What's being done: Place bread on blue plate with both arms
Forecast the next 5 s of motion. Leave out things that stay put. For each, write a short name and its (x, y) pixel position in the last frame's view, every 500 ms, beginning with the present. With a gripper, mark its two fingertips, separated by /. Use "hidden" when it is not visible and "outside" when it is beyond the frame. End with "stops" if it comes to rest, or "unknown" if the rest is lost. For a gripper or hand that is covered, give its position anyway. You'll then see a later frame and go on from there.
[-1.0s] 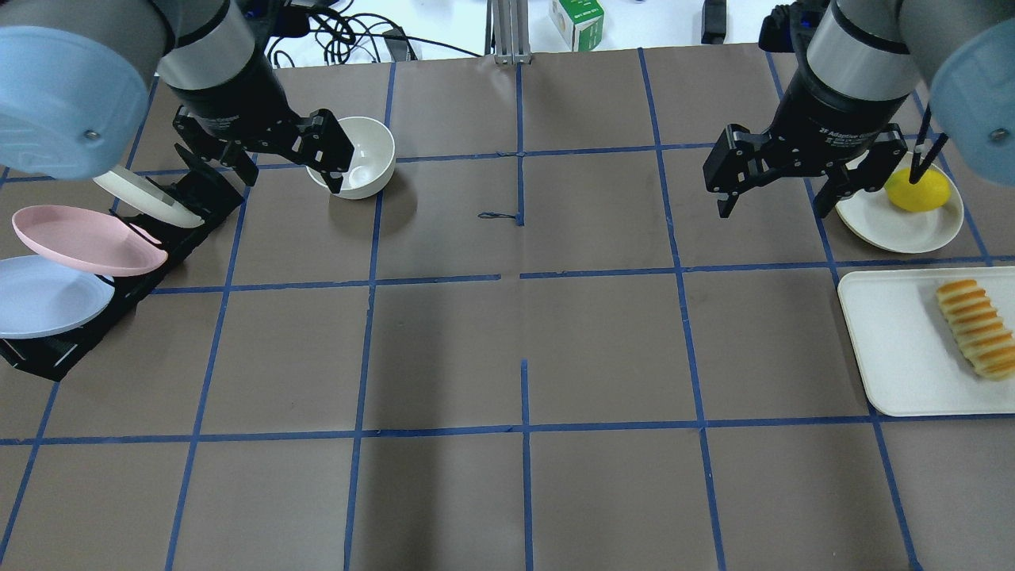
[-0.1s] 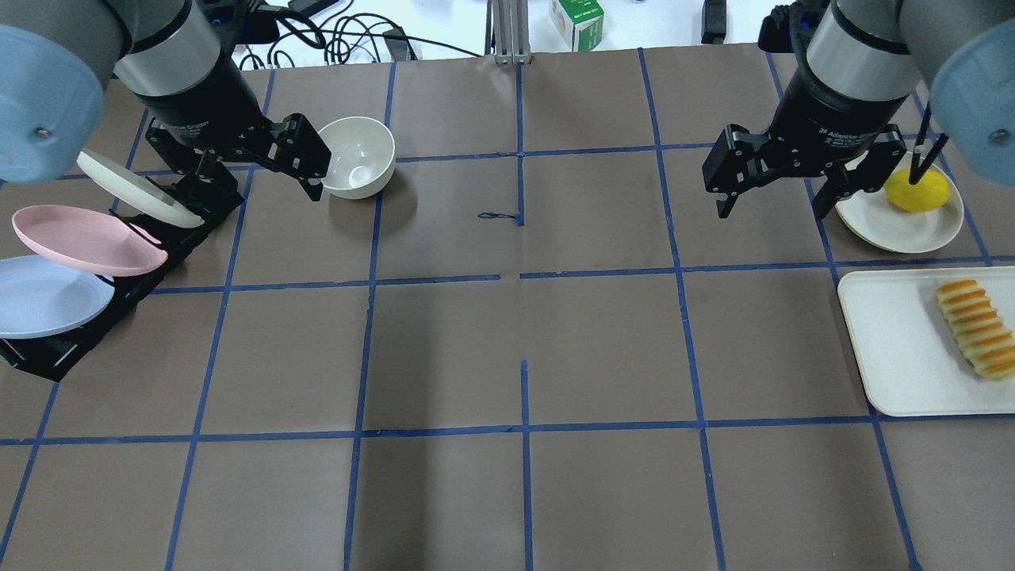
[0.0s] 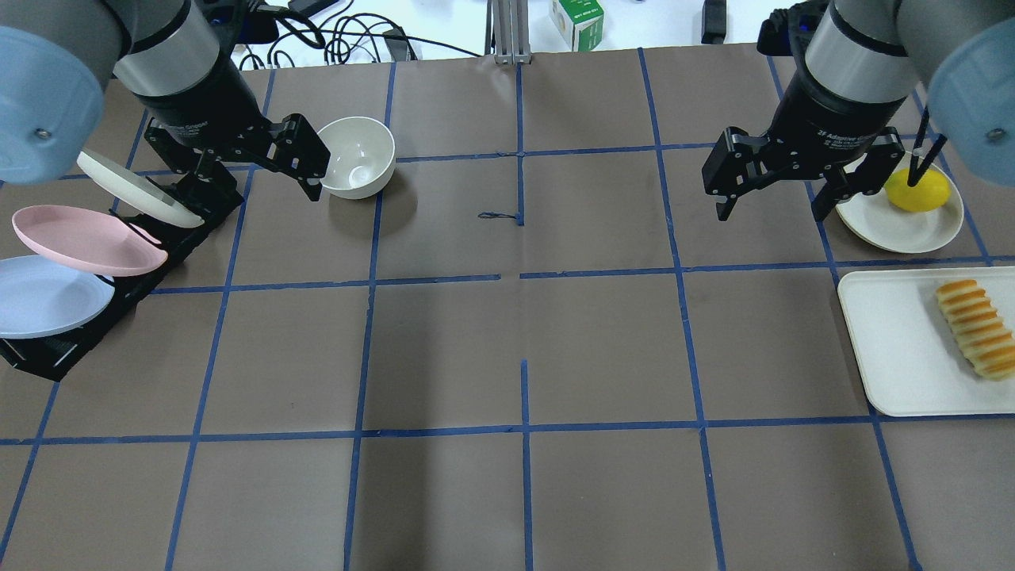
blue plate: (40, 297) (40, 297) (40, 297) (40, 297) (40, 297) (40, 297) (40, 297) (38, 299) (14, 304) (3, 337) (72, 340)
ridged golden bread: (977, 328) (977, 328) (977, 328) (977, 328) (977, 328) (977, 328) (977, 328) (977, 328) (991, 318) (994, 292) (962, 255)
robot's left gripper: (233, 190)/(312, 193) (178, 188)/(261, 191) (17, 199)/(101, 193) outside outside outside outside outside outside outside outside
robot's right gripper: (723, 216)/(810, 217) (741, 237)/(825, 237) (857, 238)/(935, 238) (941, 261)/outside (969, 291)/outside (957, 313)/outside (945, 331)/(1003, 326) (946, 334)/(995, 330) (977, 324)/(989, 323) (981, 296)/(995, 294) (951, 256)/(961, 255)

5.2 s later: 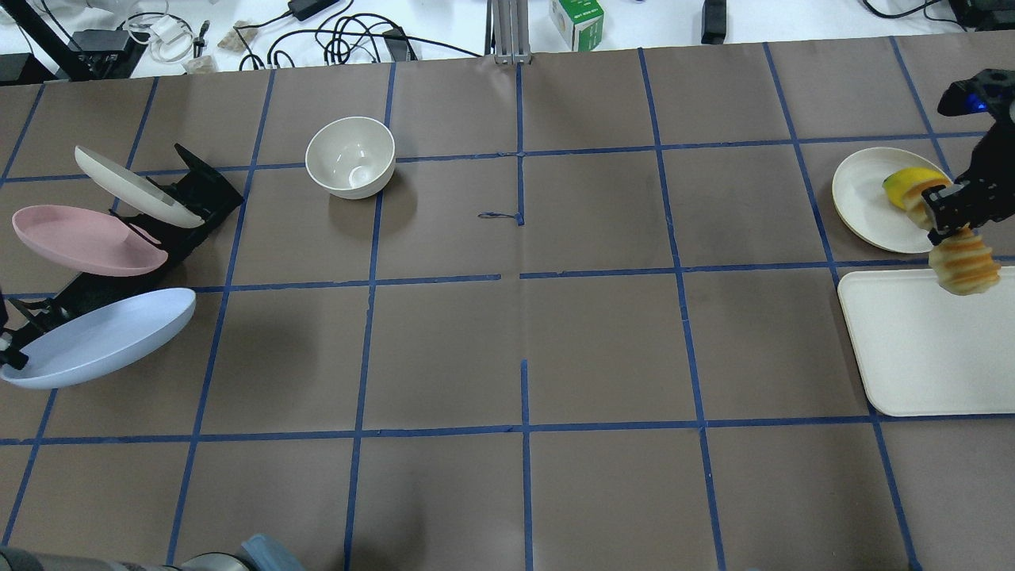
blue plate: (98, 338) (291, 278) (442, 248) (499, 265) (514, 281) stops
ridged golden bread: (950, 243) (863, 198) (751, 194) (710, 198) (641, 203) (584, 223) (535, 256) (515, 278) (519, 289) (529, 287) (531, 287)
robot's left gripper: (14, 368)/(14, 368) (216, 290)/(216, 290) (371, 255)/(371, 255) (435, 274)/(435, 274) (453, 287)/(453, 287) (423, 262)/(452, 255) (366, 258)/(430, 246) (284, 260)/(364, 249) (261, 238)/(344, 223) (276, 230)/(357, 219) (277, 230)/(357, 220)
robot's right gripper: (934, 243)/(945, 242) (845, 196)/(857, 195) (739, 192)/(751, 192) (699, 196)/(710, 197) (632, 199)/(642, 200) (578, 217)/(587, 218) (532, 249)/(540, 251) (512, 272)/(520, 273) (500, 286)/(534, 291) (485, 264)/(541, 273) (555, 204)/(617, 212)

